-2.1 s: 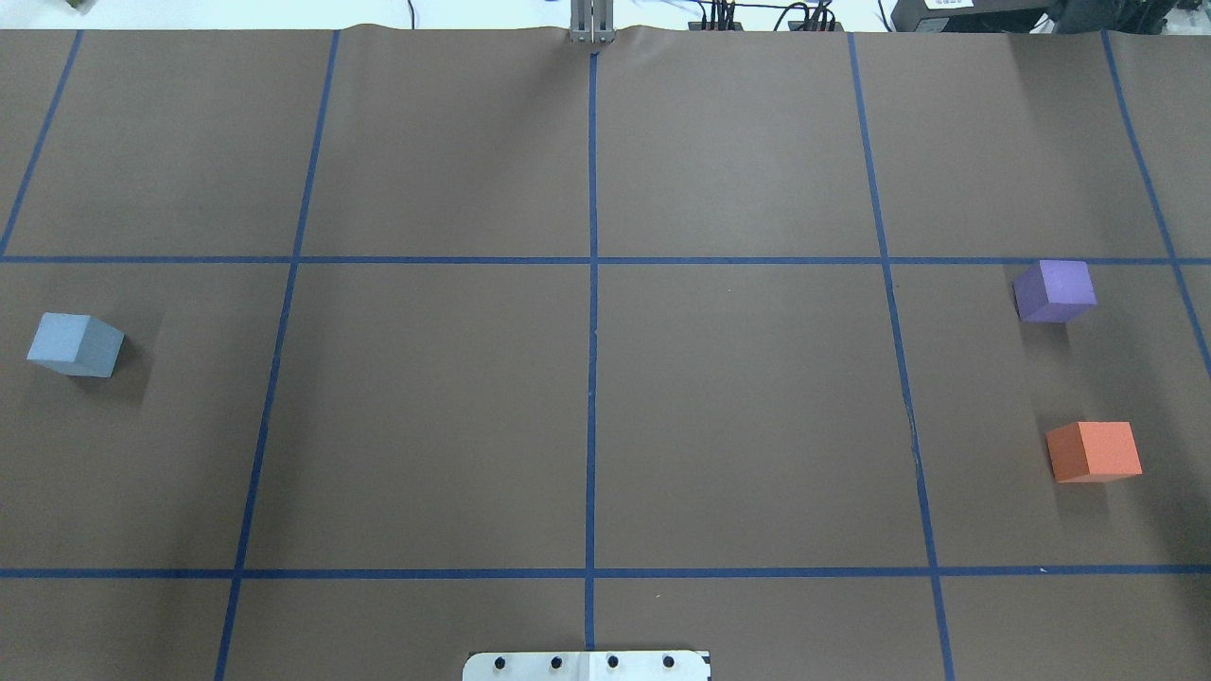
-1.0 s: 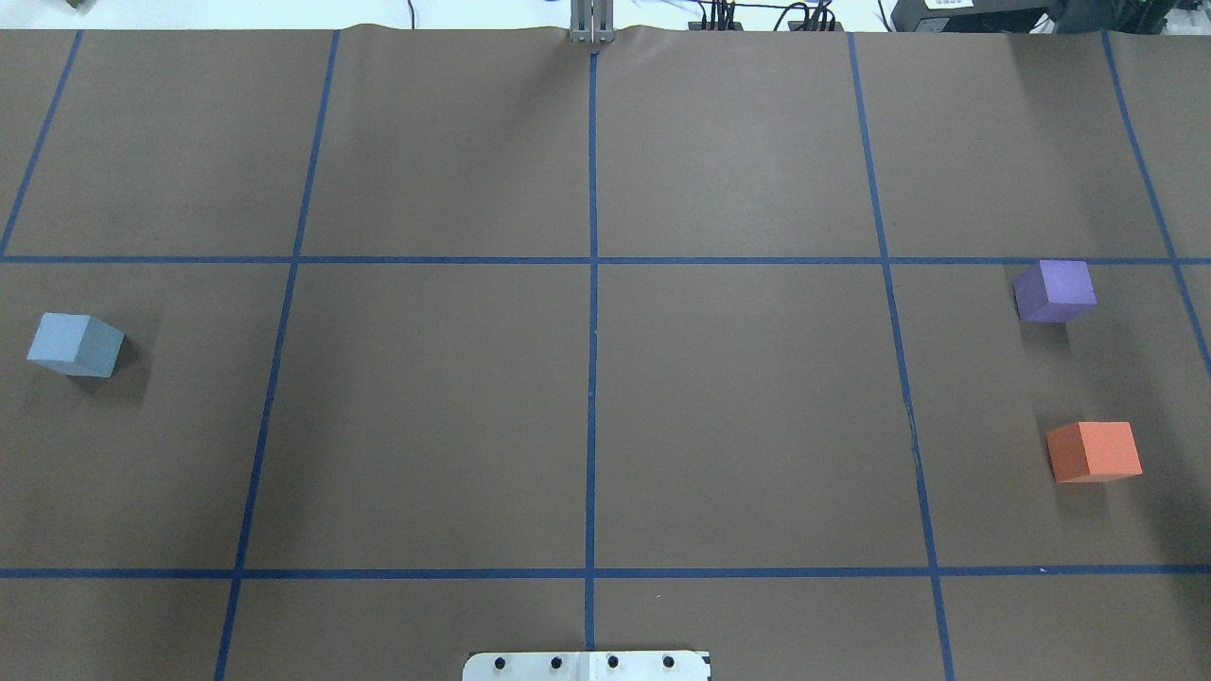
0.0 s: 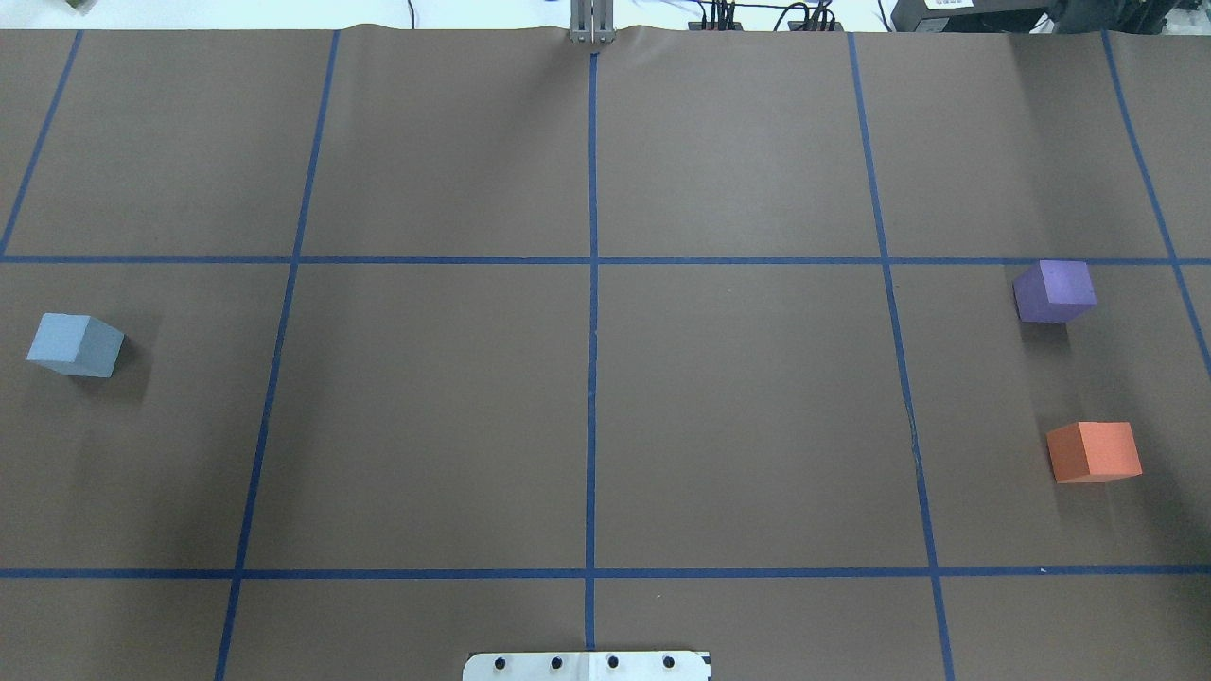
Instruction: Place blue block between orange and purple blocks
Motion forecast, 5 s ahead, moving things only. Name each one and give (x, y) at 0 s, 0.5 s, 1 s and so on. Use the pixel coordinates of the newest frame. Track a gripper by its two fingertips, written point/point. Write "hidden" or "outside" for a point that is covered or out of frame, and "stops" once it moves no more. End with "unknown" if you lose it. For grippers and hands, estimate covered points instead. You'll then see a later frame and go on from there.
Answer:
light blue block: (76, 344) (76, 344) (76, 344) (78, 344) (95, 337) (152, 294) (328, 285) (554, 337) (583, 344) stops
robot's left gripper: outside outside/(21, 332) (24, 334)/(84, 344) (48, 349)/(109, 360) (76, 347)/(118, 354) (139, 296)/(178, 301) (354, 308)/(396, 308) (537, 346)/(579, 346) (564, 357)/(611, 358) (521, 323)/(595, 326) (253, 238)/(334, 260)
robot's right gripper: outside (1208, 310)/outside (1208, 312)/outside (1209, 313)/outside (1209, 316)/outside (1209, 316)/outside (1209, 315)/outside (1209, 316)/outside (1209, 315)/outside (1178, 302)/outside (1010, 273)/(1077, 269)

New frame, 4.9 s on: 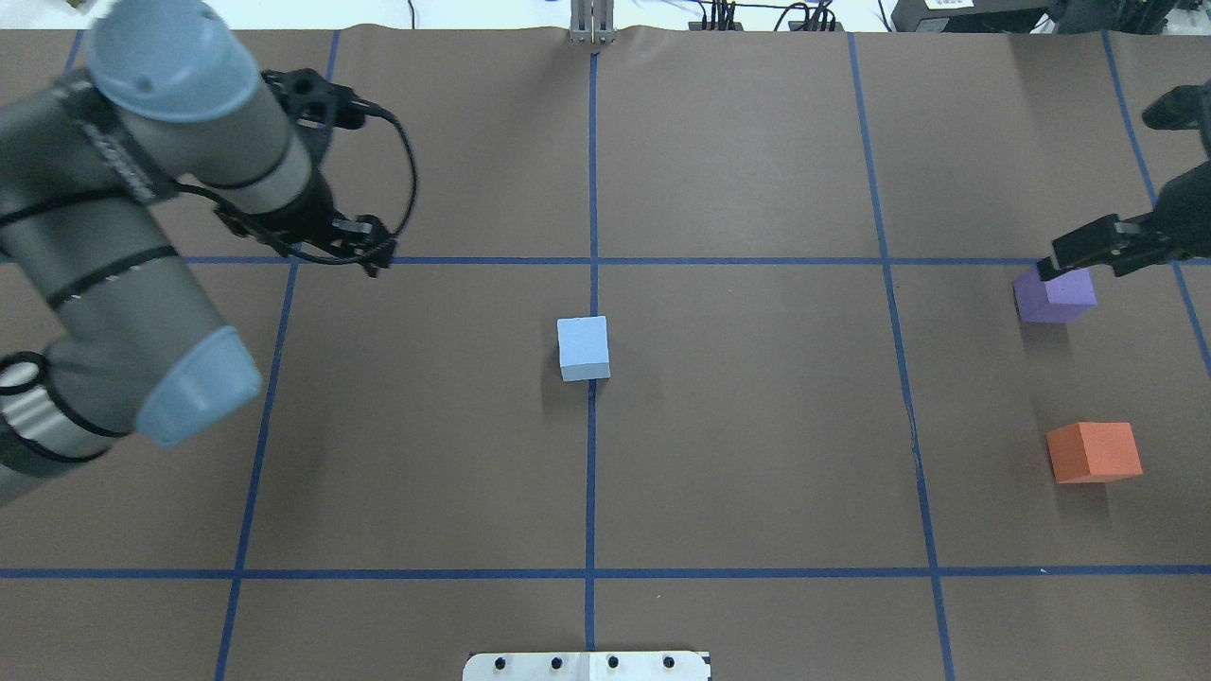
light blue block: (583, 348) (583, 348) (583, 348) (583, 348) (583, 348) (583, 348) (595, 333) (683, 312) (866, 303) (1019, 302) (1062, 333)
robot's left gripper: (290, 248)/(370, 267) outside/(33, 216) outside outside outside outside outside outside stops
robot's right gripper: (1033, 275)/(1100, 270) (801, 288)/(874, 289) (639, 307)/(718, 307) (561, 340)/(638, 338) (546, 351)/(617, 346) (554, 361)/(622, 356) (562, 355)/(605, 352) (641, 306)/(687, 303) (857, 286)/(903, 279) (999, 320)/(1044, 316) (1039, 351)/(1078, 354)

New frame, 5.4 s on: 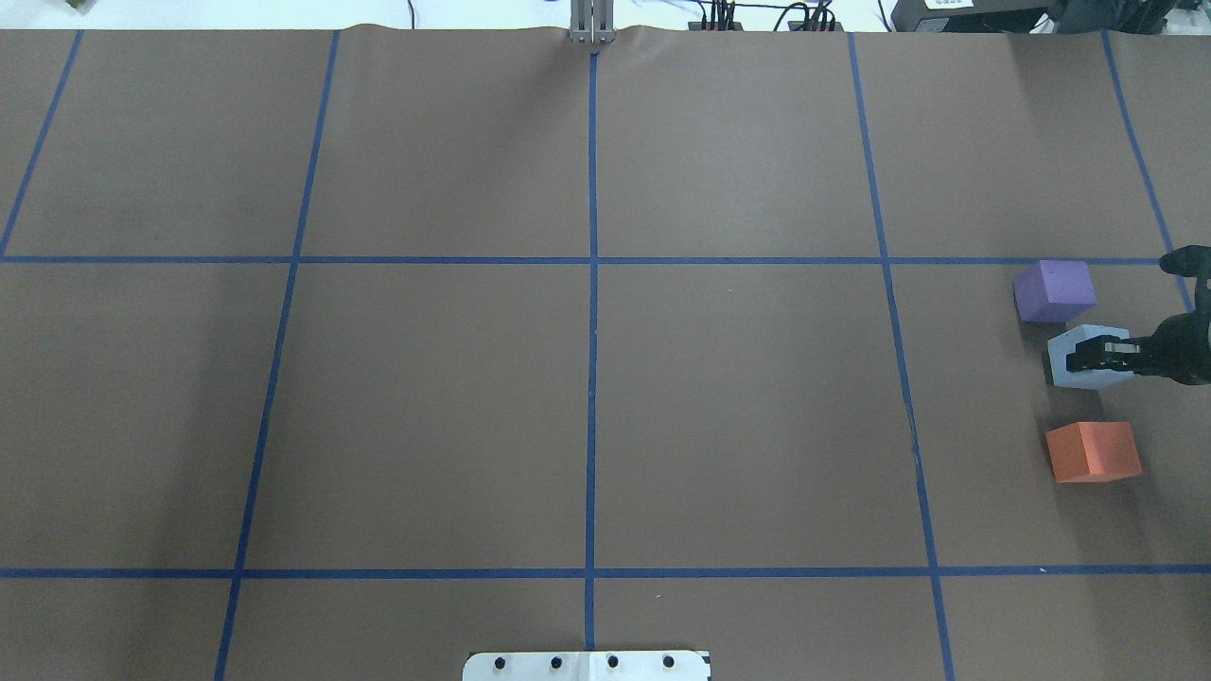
robot's right gripper: (1060, 365)/(1098, 369) (1050, 371)/(1093, 374) (1039, 366)/(1106, 367) (1151, 334)/outside outside outside stops

